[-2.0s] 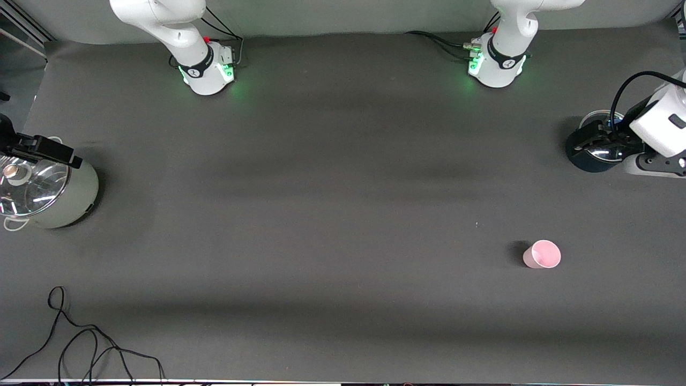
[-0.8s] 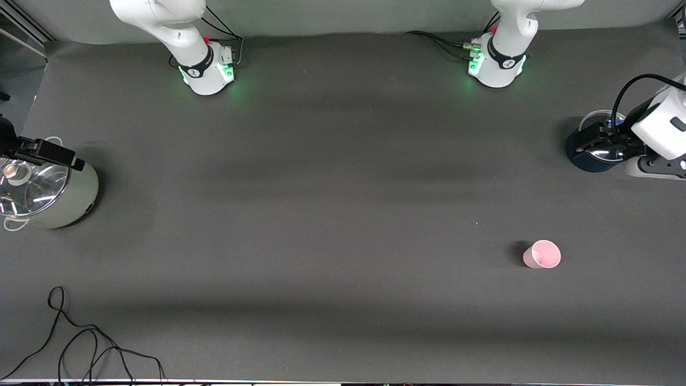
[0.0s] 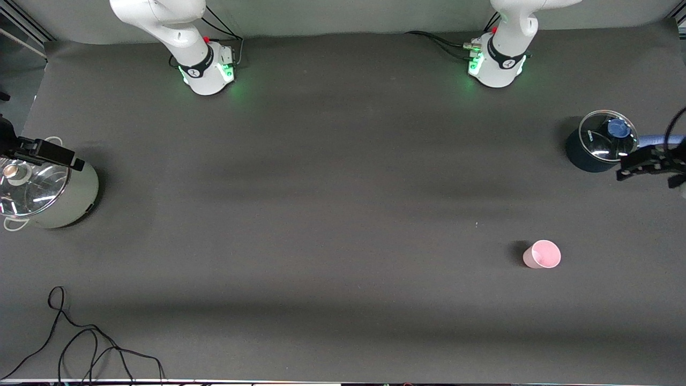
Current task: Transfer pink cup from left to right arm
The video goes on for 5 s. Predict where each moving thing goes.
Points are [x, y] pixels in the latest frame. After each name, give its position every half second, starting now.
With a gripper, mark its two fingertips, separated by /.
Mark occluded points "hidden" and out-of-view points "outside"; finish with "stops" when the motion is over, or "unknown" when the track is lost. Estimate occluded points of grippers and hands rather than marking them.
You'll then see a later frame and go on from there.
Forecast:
robot's left gripper: [618, 176]/[666, 183] [641, 198]/[685, 218] [659, 210]/outside [635, 228]/[654, 260] [605, 233]/[620, 264] [579, 230]/[593, 259] [567, 230]/[581, 257] [564, 230]/[579, 257] [556, 234]/[571, 262] [542, 241]/[556, 269] [531, 243]/[544, 271]

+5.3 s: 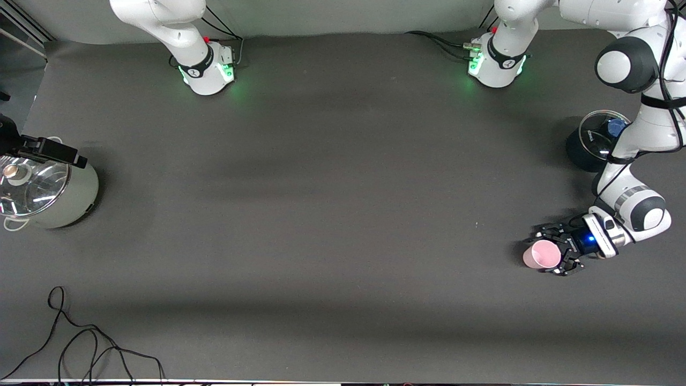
pink cup: [542, 254] [549, 258] [556, 262] [562, 266] [532, 254] [502, 242] [434, 214] [395, 194] [380, 191] stops
robot's left gripper: [530, 244]/[544, 271] [529, 247]/[539, 269] [532, 250]/[541, 270] [549, 257]/[558, 279] [539, 254]/[550, 278] [492, 235]/[506, 259] [422, 208]/[438, 230] [383, 187]/[398, 210] [370, 185]/[383, 210] stops
robot's right gripper: [47, 159]/[84, 164] [48, 159]/[84, 163] [48, 159]/[84, 163] [47, 158]/[84, 163] [47, 158]/[84, 163] [47, 158]/[83, 163] [53, 159]/[90, 162] [98, 159]/[129, 166] [191, 157]/[219, 173] [279, 148]/[310, 161] [327, 164]/[360, 176]

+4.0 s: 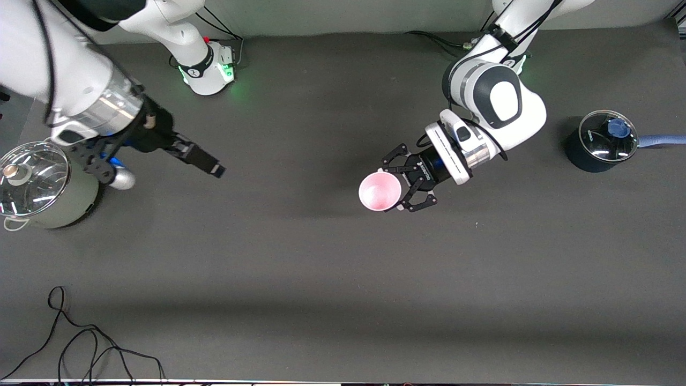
pink cup: [379, 191] [381, 193] [382, 195] [383, 197] [381, 198] [379, 198] [375, 198] [371, 200] [358, 204] [306, 208] [209, 202]
robot's left gripper: [369, 185]/[383, 210] [368, 186]/[382, 211] [371, 189]/[386, 213] [373, 191]/[387, 214] [371, 190]/[385, 213] [370, 190]/[385, 213] [370, 189]/[384, 213] [368, 188]/[382, 212] [370, 188]/[388, 217] [372, 186]/[394, 220] [416, 210]/[440, 245]
robot's right gripper: [193, 156]/[221, 173] [282, 148]/[313, 161] [327, 165]/[361, 177] [341, 175]/[374, 187] [351, 184]/[368, 190] [349, 186]/[368, 193] [348, 191]/[367, 198] [357, 200]/[361, 201] [352, 203]/[354, 204] [298, 209]/[299, 209] [195, 203]/[197, 204]

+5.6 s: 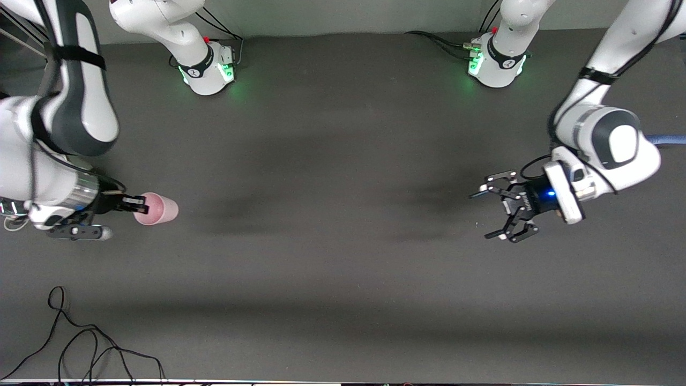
pink cup: [156, 209] [181, 210] [189, 212] stops
robot's left gripper: [472, 199]/[486, 236] [540, 171]/[544, 206] [577, 157]/[589, 189] [582, 159]/[613, 179] [588, 159]/[629, 169] [589, 158]/[635, 158] [585, 154]/[632, 155] [585, 153]/[632, 154] [579, 153]/[625, 156] stops
robot's right gripper: [146, 210]/[147, 210] [175, 212]/[177, 212] [173, 214]/[183, 214] [149, 197]/[177, 195] [86, 166]/[120, 163] [44, 154]/[81, 153] [44, 160]/[82, 160] [43, 160]/[80, 160] [40, 160]/[78, 160] [38, 160]/[76, 160] [14, 149]/[55, 151]

